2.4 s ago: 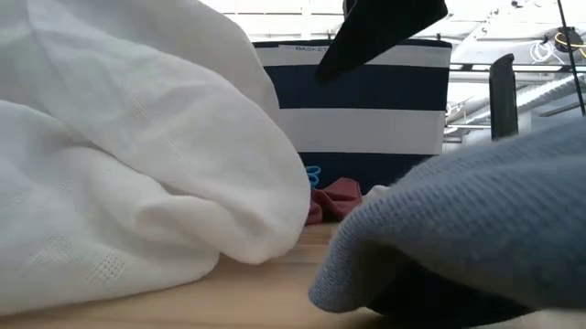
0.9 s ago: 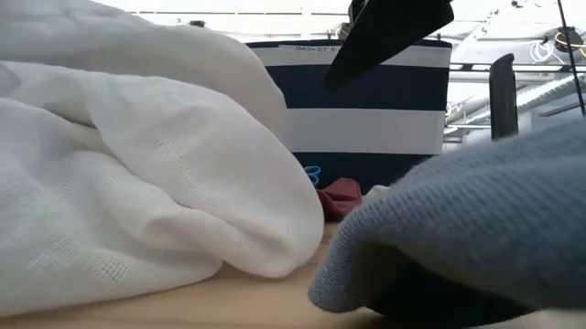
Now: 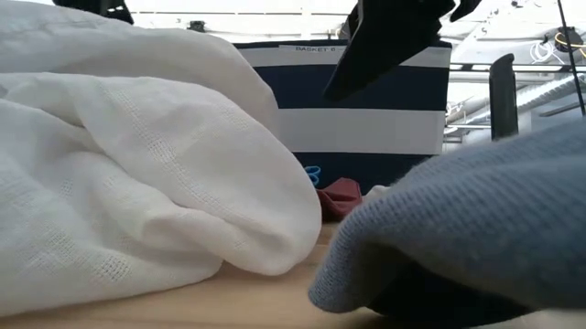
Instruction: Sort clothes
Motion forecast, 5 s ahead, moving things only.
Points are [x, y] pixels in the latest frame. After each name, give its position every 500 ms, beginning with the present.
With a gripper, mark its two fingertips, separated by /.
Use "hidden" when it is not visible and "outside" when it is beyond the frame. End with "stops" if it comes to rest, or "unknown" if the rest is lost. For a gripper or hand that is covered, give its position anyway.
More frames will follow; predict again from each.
white shirt: [124, 164] [124, 165] [123, 164] [119, 152] [110, 137] [110, 135] [105, 118] [101, 114] [92, 106] [82, 99] [73, 85]
robot's left gripper: [101, 38]/outside [152, 67]/[148, 39] [142, 105]/[134, 86] outside outside outside outside outside outside outside outside
robot's right gripper: [332, 106]/[328, 103] [339, 112]/[334, 107] [340, 112]/[335, 108] [369, 131]/[362, 121] [363, 128]/[357, 118] [350, 121]/[345, 113] [329, 110]/[328, 105] [312, 93]/[310, 95] [304, 84]/[303, 89] [251, 25]/[258, 44] [228, 3]/[234, 24]

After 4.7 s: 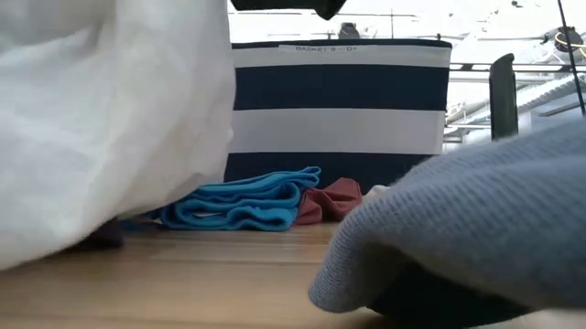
white shirt: [78, 96] [73, 81] [73, 83] [73, 89] [73, 93] [74, 99] [76, 110] [73, 109] [75, 97] [100, 76] [171, 126]
grey and purple socks with tag: [41, 218] [42, 218] [43, 218] [43, 218] [44, 218] [48, 217] [58, 216] [60, 216] [60, 216] [60, 215] hidden
robot's right gripper: outside/[238, 15] outside/[223, 24] outside outside outside outside/[190, 32] [200, 66]/[220, 85] [168, 17]/[189, 41] outside outside outside

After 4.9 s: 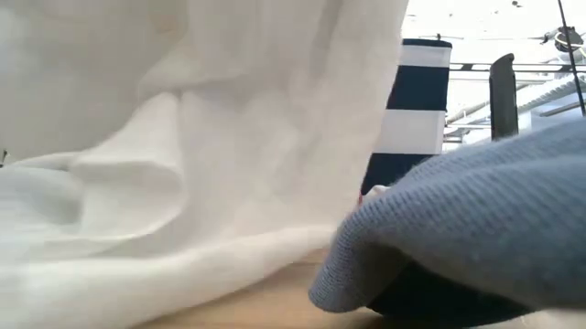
white shirt: [169, 123] [180, 136] [187, 145] [175, 137] [137, 101] [135, 41] [203, 85] [226, 119] [214, 138] [207, 142] [188, 145]
robot's left gripper: outside outside outside outside outside outside outside outside [247, 11]/[247, 11] [237, 28]/outside [174, 51]/[166, 21]
robot's right gripper: outside outside outside outside/[252, 48] outside outside outside outside outside [303, 8]/[303, 8] [214, 39]/[214, 39]

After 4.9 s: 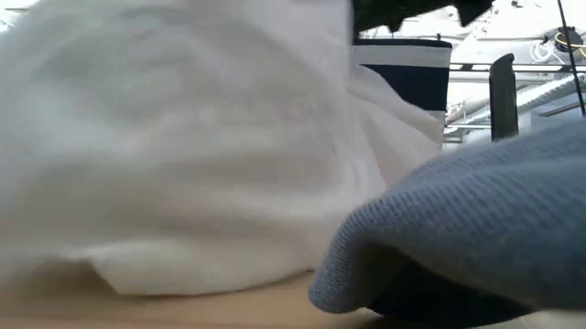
white shirt: [192, 142] [174, 156] [174, 157] [174, 157] [175, 156] [175, 156] [176, 155] [176, 155] [179, 142] [179, 148] [179, 152]
robot's left gripper: [192, 34]/outside [146, 82]/[139, 60] [120, 118]/[122, 101] [118, 139]/[122, 130] [150, 119]/[161, 97] [155, 138]/[171, 119] [150, 162]/[159, 149] [167, 144]/[167, 143] [192, 17]/[192, 16] [179, 27]/[179, 26] outside
robot's right gripper: [233, 39]/[233, 39] [203, 49]/[203, 49] [217, 74]/[217, 74] [218, 77]/[218, 77] [219, 79]/[219, 79] [218, 78]/[218, 78] [219, 80]/[219, 80] [218, 81]/[218, 81] [195, 44]/[195, 44] [195, 37]/[201, 41] [189, 39]/[205, 57]

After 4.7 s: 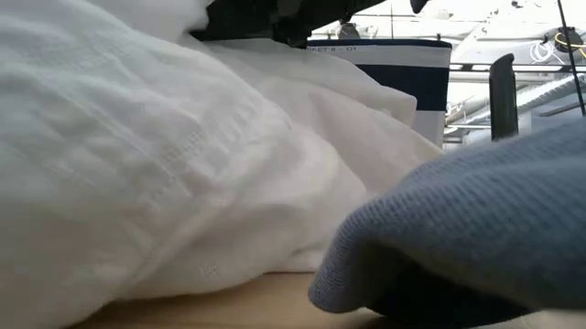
white shirt: [179, 151] [179, 153] [179, 154] [185, 153] [192, 151] [199, 154] [201, 147] [218, 113] [259, 75] [300, 37] [317, 27]
robot's left gripper: [192, 9]/[192, 9] outside [221, 35]/[218, 11] outside outside outside outside [174, 52]/[160, 19] [186, 60]/[175, 36] stops
robot's right gripper: [193, 43]/[207, 53] [189, 38]/[203, 55] [197, 49]/[198, 50] outside outside [296, 28]/[296, 28] [284, 19]/[284, 19] outside outside outside outside

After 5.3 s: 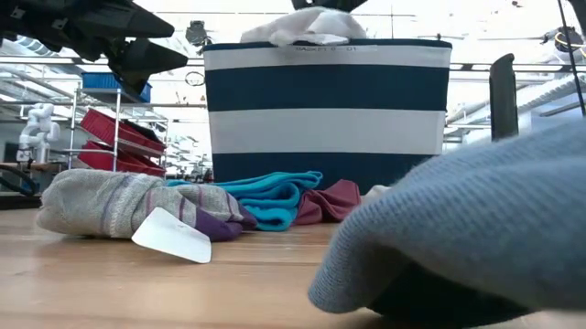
white shirt: [307, 48] [309, 64] hidden hidden hidden hidden hidden hidden hidden hidden hidden
blue-grey ribbed sock: [476, 219] [476, 219] [476, 219] [476, 219] [476, 219] [476, 219] [476, 219] [476, 219] [476, 219] [460, 233] [444, 233]
robot's left gripper: [188, 60]/[174, 34] [190, 58]/[176, 32] [198, 63]/[186, 38] [201, 60]/[188, 34] [201, 50]/[186, 23] [210, 38]/[195, 11] [216, 43]/[200, 18] [214, 41]/[197, 13] [212, 46]/[195, 18] stops
robot's right gripper: [281, 37]/[281, 37] [339, 78]/[339, 78] [320, 145]/[320, 145] [333, 146]/[334, 146] [306, 63]/[316, 71] [316, 4]/[322, 32] outside outside outside outside [381, 217]/[396, 206]

